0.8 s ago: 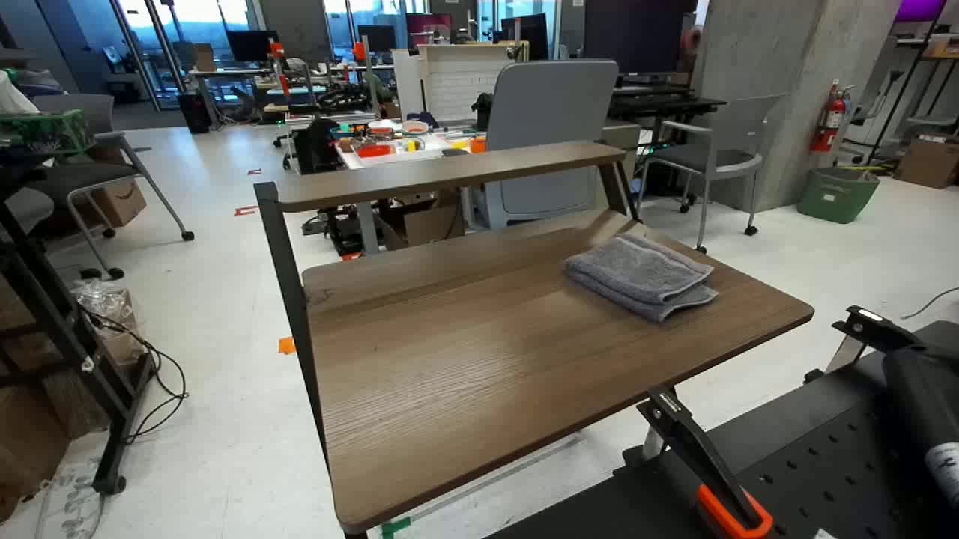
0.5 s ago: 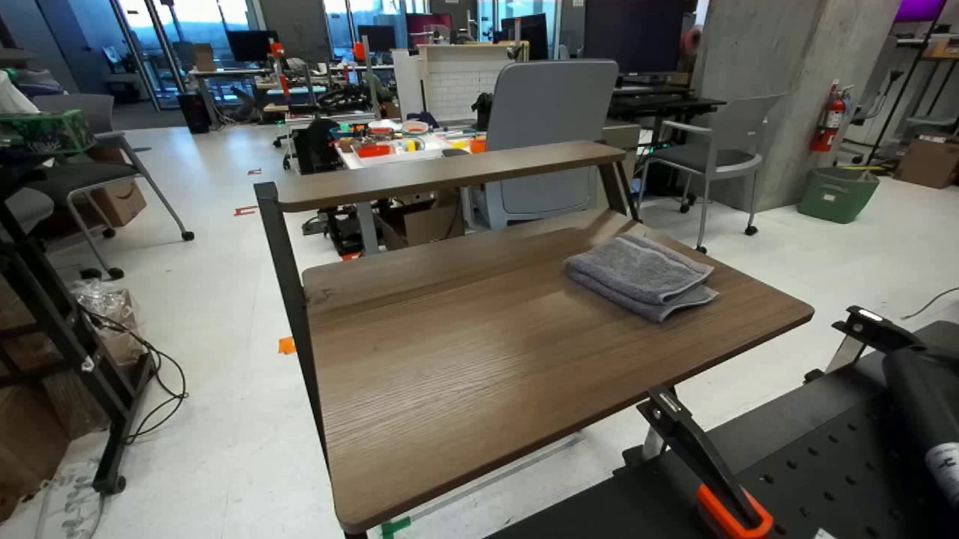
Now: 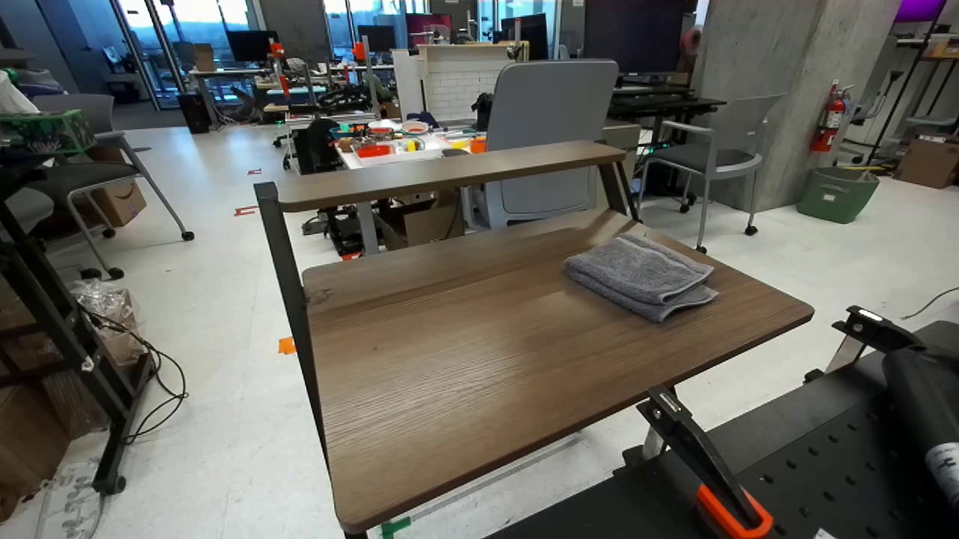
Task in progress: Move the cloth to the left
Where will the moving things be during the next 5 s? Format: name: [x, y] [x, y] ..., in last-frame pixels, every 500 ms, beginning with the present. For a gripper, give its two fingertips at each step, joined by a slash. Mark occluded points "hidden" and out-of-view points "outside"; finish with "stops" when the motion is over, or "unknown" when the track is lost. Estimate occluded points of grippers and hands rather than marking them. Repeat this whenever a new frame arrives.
gripper: outside outside outside outside outside outside outside [867, 44]/[779, 35] [769, 145]/[696, 135] [710, 218]/[647, 212] [679, 260]/[622, 256]

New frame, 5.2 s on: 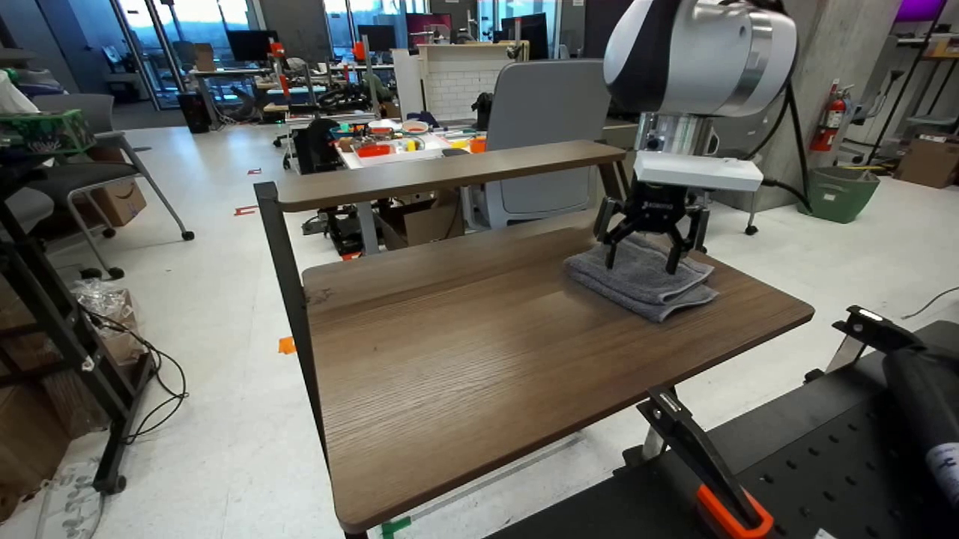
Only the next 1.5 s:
folded gray cloth: [640, 277] [602, 282] [552, 297] [530, 302]
gripper: [667, 274]/[611, 270] [628, 283]/[573, 283] [571, 296]/[514, 304] [550, 269]/[491, 277]

